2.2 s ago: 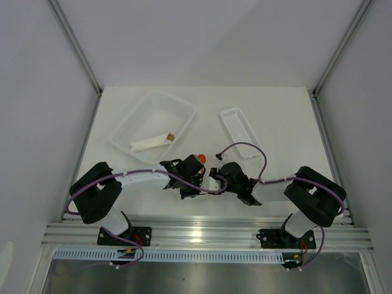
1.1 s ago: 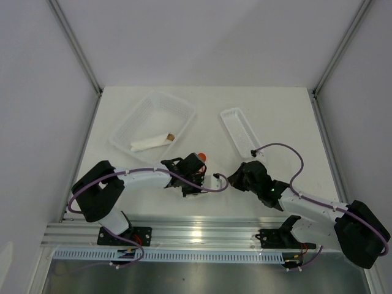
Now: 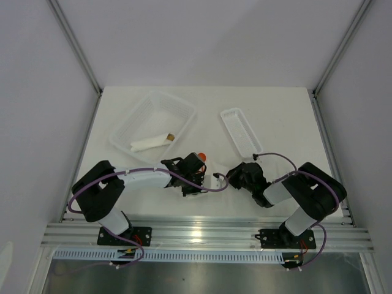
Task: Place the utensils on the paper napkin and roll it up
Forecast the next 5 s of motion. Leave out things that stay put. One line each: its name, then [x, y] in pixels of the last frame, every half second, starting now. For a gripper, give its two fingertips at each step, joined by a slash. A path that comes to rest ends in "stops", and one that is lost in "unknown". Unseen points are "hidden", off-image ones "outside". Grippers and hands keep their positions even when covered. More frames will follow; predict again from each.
white paper napkin: [201, 176] [201, 176] [200, 176] [198, 176] [197, 176] [196, 175] [194, 175] [192, 174] stops
robot's left gripper: [196, 191]/[196, 193] [196, 191]/[196, 193] [196, 191]/[196, 193] [196, 190]/[196, 193] [196, 189]/[196, 193] [196, 189]/[196, 192] [196, 189]/[196, 192] [194, 187]/[194, 190] [191, 188]/[191, 191] [188, 179]/[188, 180] [195, 174]/[195, 174]
robot's right gripper: [221, 174]/[221, 174] [217, 172]/[217, 172] [210, 176]/[210, 176] [207, 172]/[207, 172] [208, 175]/[208, 175] [208, 178]/[208, 178] [206, 181]/[206, 181] [203, 182]/[203, 182] stops

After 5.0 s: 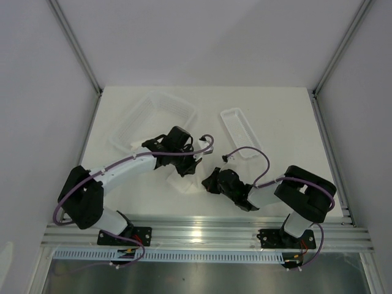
robot's left gripper: [194, 173]/[194, 173] [190, 179]/[190, 179] [188, 181]/[188, 181] [187, 181]/[187, 181] [188, 181]/[188, 181] [189, 180]/[189, 180] [190, 179]/[190, 179] [190, 179]/[190, 179] [191, 179]/[191, 179] stops
robot's right gripper: [203, 182]/[203, 182] [202, 182]/[202, 182] [203, 182]/[203, 182] [205, 183]/[205, 183] [205, 189]/[205, 189] [206, 193]/[206, 193] [207, 180]/[207, 180] [206, 185]/[206, 185] [208, 179]/[208, 179] [212, 182]/[212, 182] [197, 178]/[197, 178]

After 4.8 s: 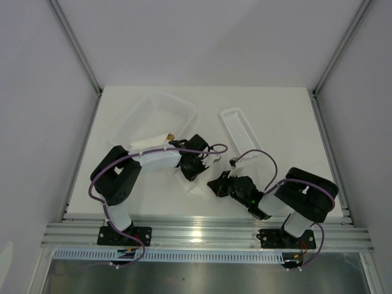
robot's left gripper: [194, 180]/[194, 180] [194, 180]/[194, 180] [193, 180]/[193, 180] [191, 180]/[192, 181] [187, 176]/[189, 179] [175, 173]/[179, 176] [173, 175]/[177, 178] [177, 178]/[181, 180] [190, 179]/[190, 180] [193, 183]/[193, 184] [193, 183]/[194, 184]
robot's right gripper: [207, 182]/[207, 182] [199, 179]/[199, 179] [200, 176]/[200, 176] [199, 176]/[199, 176] [198, 177]/[198, 177] stops

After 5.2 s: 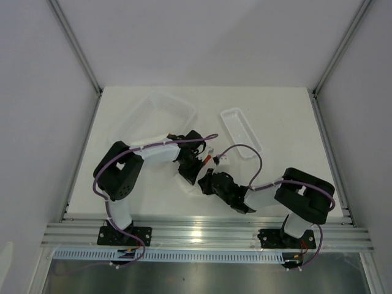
robot's left gripper: [193, 183]/[194, 184] [193, 183]/[194, 184] [193, 183]/[194, 184] [193, 183]/[194, 184] [192, 183]/[194, 184] [191, 180]/[193, 182] [189, 175]/[192, 178] [172, 170]/[177, 174] [170, 171]/[176, 175] [175, 174]/[180, 177] [179, 176]/[179, 176]
robot's right gripper: [199, 181]/[199, 181] [208, 189]/[208, 189] [209, 191]/[209, 191] [209, 188]/[209, 188] [204, 193]/[204, 193] stops

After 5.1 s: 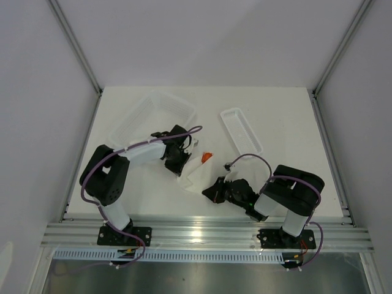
white paper napkin: [197, 176] [198, 175] [199, 174] [201, 174] [202, 173] [202, 173] [202, 173] [203, 173] stops
robot's left gripper: [180, 175]/[180, 175] [186, 178]/[186, 178] [195, 177]/[195, 177] [203, 180]/[203, 180] [208, 179]/[208, 179] [208, 179]/[208, 179] [207, 179]/[207, 179] [208, 179]/[208, 179] [208, 179]/[208, 179] [208, 180]/[208, 180] [211, 179]/[211, 179]
robot's right gripper: [202, 191]/[202, 191] [202, 190]/[202, 190] [201, 190]/[201, 190] [201, 190]/[201, 190] [201, 190]/[201, 190] [200, 189]/[200, 189] [212, 190]/[214, 190] [222, 171]/[226, 172] [211, 161]/[216, 164] [211, 161]/[213, 162] [213, 163]/[213, 163]

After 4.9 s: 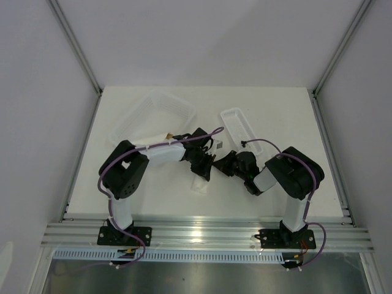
robot's left gripper: [209, 180]/[209, 180] [213, 180]/[213, 180] [213, 183]/[213, 183] [213, 183]/[213, 183] [212, 183]/[212, 183] [208, 181]/[214, 185] [202, 170]/[210, 175] [192, 170]/[201, 175] [199, 175]/[207, 178] [206, 178]/[207, 179] [204, 176]/[205, 176]
robot's right gripper: [213, 163]/[213, 163] [213, 164]/[213, 164] [213, 162]/[218, 165] [211, 165]/[216, 167] [211, 167]/[211, 168] [211, 167]/[211, 167] [211, 167]/[211, 167] [211, 168]/[211, 168] [211, 169]/[211, 169] [212, 170]/[212, 170] [214, 169]/[219, 171]

